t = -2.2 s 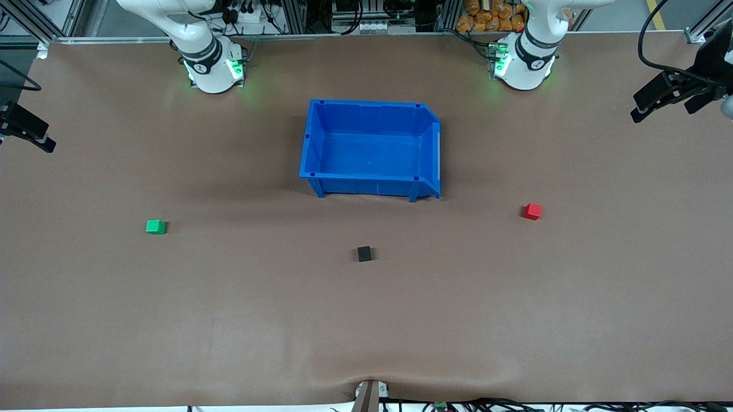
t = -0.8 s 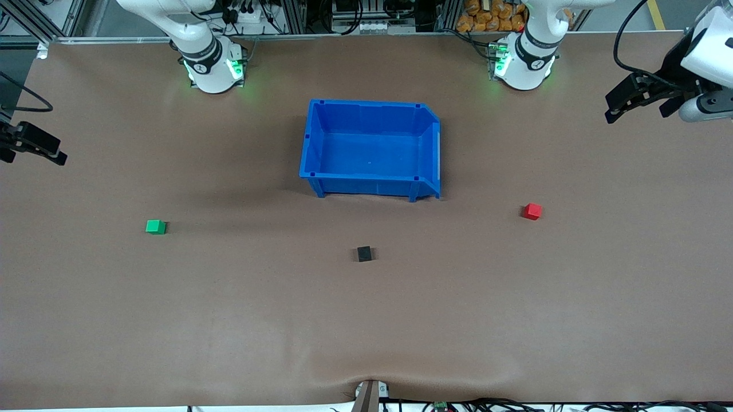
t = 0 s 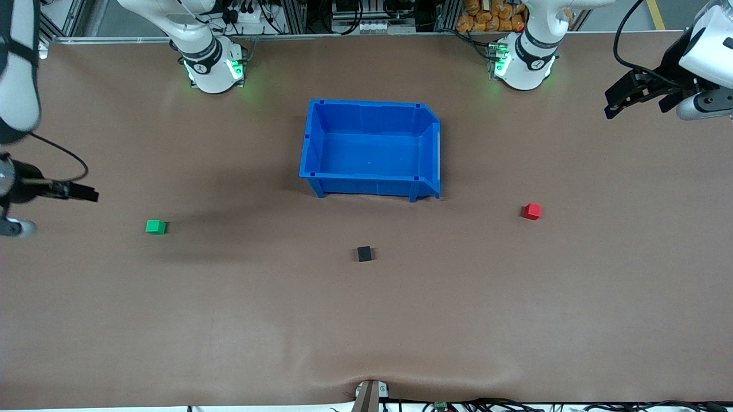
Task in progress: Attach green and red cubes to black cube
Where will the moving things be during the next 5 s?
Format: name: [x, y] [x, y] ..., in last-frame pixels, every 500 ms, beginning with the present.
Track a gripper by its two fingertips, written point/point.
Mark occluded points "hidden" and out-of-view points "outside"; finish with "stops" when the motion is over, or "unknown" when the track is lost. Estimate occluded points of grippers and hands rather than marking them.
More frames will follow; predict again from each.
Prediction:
green cube: [156, 227] [156, 227] [156, 227] [156, 227] [156, 227] [156, 227] [156, 227] [180, 233] [210, 240] [251, 248] [312, 255]
robot's left gripper: [612, 110]/[663, 102] [615, 106]/[665, 97] [615, 104]/[666, 94] [599, 140]/[643, 129] [561, 193]/[595, 179] [539, 205]/[571, 193] [523, 213]/[556, 206] [516, 215]/[549, 217] [516, 215]/[547, 222] stops
robot's right gripper: [56, 194]/[96, 198] [53, 204]/[89, 212] [85, 222]/[118, 230] [124, 229]/[153, 236] [141, 229]/[167, 232] [146, 230]/[166, 231] [150, 230]/[162, 230] [145, 233]/[157, 235] [180, 246]/[189, 254] [250, 239]/[255, 251] [310, 249]/[310, 263]

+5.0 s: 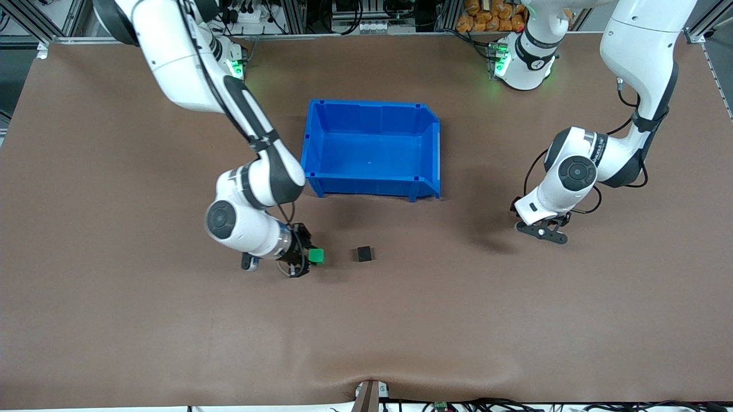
green cube: [316, 255] [334, 259] [348, 256] [356, 252] [363, 250] stops
red cube: hidden hidden hidden hidden hidden hidden [511, 230] [478, 242] [444, 254] [418, 261] [405, 258]
robot's left gripper: [522, 216]/[550, 223] [524, 217]/[551, 223] [526, 218]/[551, 224] [527, 218]/[548, 222] [530, 219]/[543, 221] [528, 223]/[540, 224] [514, 238]/[526, 236] [479, 262]/[489, 255] [459, 273]/[465, 262] [423, 270]/[427, 258] [411, 265]/[412, 253]
robot's right gripper: [313, 250]/[313, 264] [334, 253]/[331, 266] [347, 252]/[344, 265] [355, 247]/[353, 259] [362, 245]/[360, 257] [360, 239]/[356, 266] [347, 240]/[343, 270] [317, 251]/[311, 283] [269, 255]/[271, 290] [199, 256]/[212, 289] [119, 234]/[145, 258]

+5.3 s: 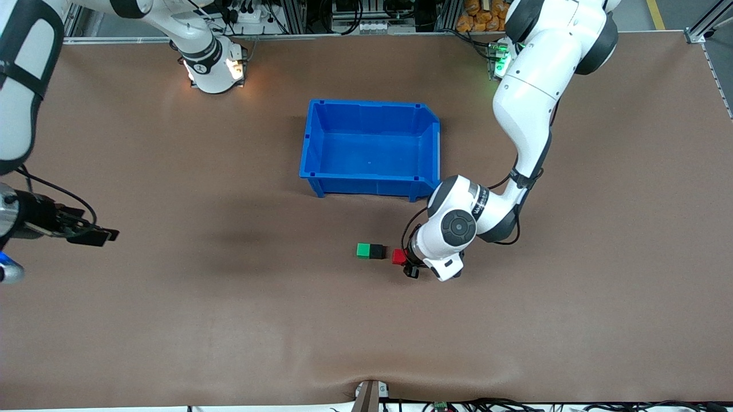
robot's left gripper: [408, 263]/[409, 251] [403, 262]/[405, 250] [404, 264]/[406, 252] [402, 265]/[403, 253] [398, 261]/[400, 249] [398, 262]/[400, 247] [401, 258]/[410, 228] [448, 240]/[472, 211] [535, 206]/[573, 184] [609, 168]/[659, 157] [644, 155]/[698, 149]
robot's right gripper: [82, 215]/[114, 234] [68, 191]/[105, 207] [60, 174]/[97, 190] [46, 167]/[87, 183] [40, 160]/[77, 173] [62, 144]/[101, 153] [45, 143]/[84, 154] [43, 145]/[83, 155] [39, 145]/[82, 154] stops

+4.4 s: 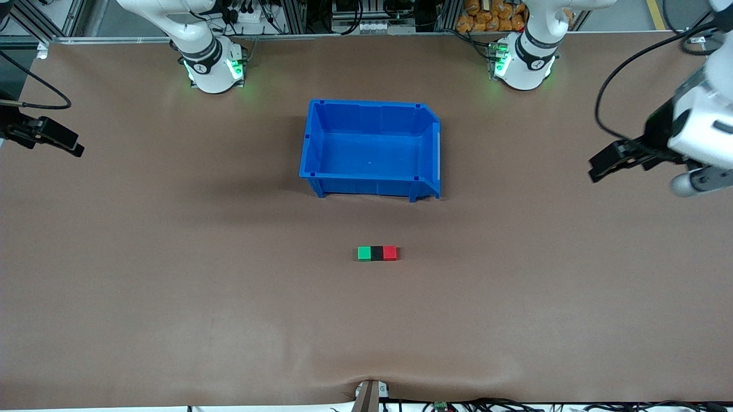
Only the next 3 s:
robot's left gripper: [598, 173]/[646, 160] [638, 161]/[691, 155] [633, 121]/[687, 114] [633, 95]/[686, 88] [629, 100]/[682, 94] [623, 104]/[675, 99] [635, 100]/[688, 96]

